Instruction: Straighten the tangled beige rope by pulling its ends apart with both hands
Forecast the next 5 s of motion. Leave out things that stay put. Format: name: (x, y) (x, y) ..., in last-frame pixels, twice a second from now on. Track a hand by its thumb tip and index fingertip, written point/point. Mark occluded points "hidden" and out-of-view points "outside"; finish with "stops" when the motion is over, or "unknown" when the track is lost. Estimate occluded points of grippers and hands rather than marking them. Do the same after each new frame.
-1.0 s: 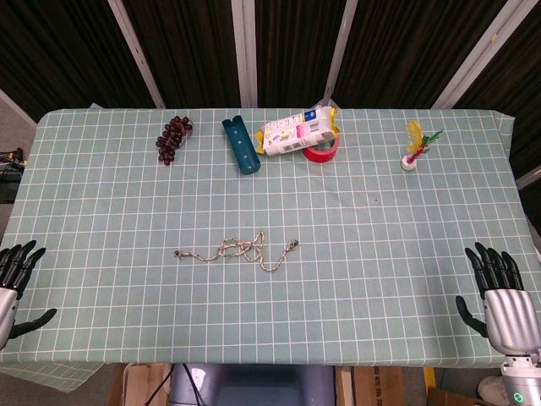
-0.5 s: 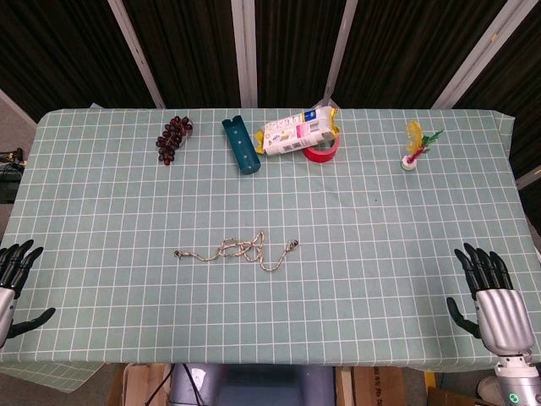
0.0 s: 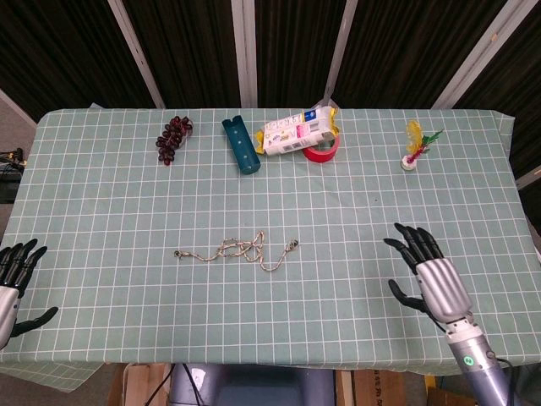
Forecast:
left robot hand: (57, 309)/(46, 248) (58, 308)/(48, 247) (62, 307)/(52, 246) (67, 306)/(59, 245) (71, 306)/(63, 244) (68, 306)/(60, 245) (67, 306)/(59, 245) (96, 294)/(98, 250) (150, 270)/(155, 245) (194, 258)/(197, 245) (204, 261)/(205, 254)
right robot hand: (391, 281)/(385, 240) (324, 281)/(318, 267) (301, 281)/(296, 270) (284, 278)/(280, 268) (276, 273)/(273, 266) (275, 273)/(275, 269) (275, 275)/(275, 271) (279, 279)/(280, 275) (283, 284)/(283, 281) (287, 282)/(288, 279) (289, 281)/(290, 277)

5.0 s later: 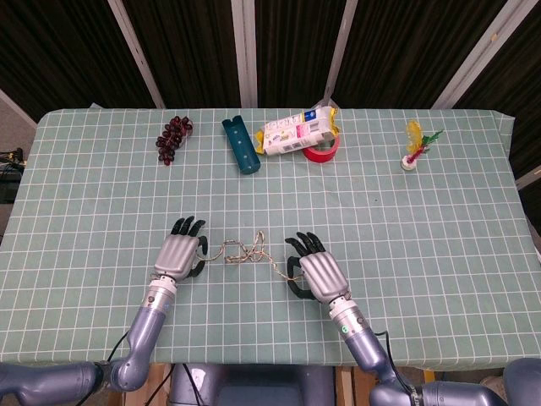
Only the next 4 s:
beige rope: (249, 255) (250, 255) (250, 255) (250, 245) (254, 245) (264, 255) (271, 263) (291, 267) (296, 268)
left robot hand: (204, 261)/(205, 254) (205, 261)/(205, 256) (195, 255)/(195, 252) (162, 240)/(162, 236) (119, 248)/(119, 244) (119, 260)/(120, 256) (127, 269)/(127, 266) (123, 275)/(126, 256) (107, 285)/(106, 239)
right robot hand: (289, 281)/(290, 277) (292, 279)/(292, 276) (296, 275)/(297, 271) (336, 258)/(337, 255) (388, 252)/(391, 249) (406, 257)/(409, 254) (411, 263)/(413, 259) (415, 269)/(417, 236) (423, 275)/(427, 229)

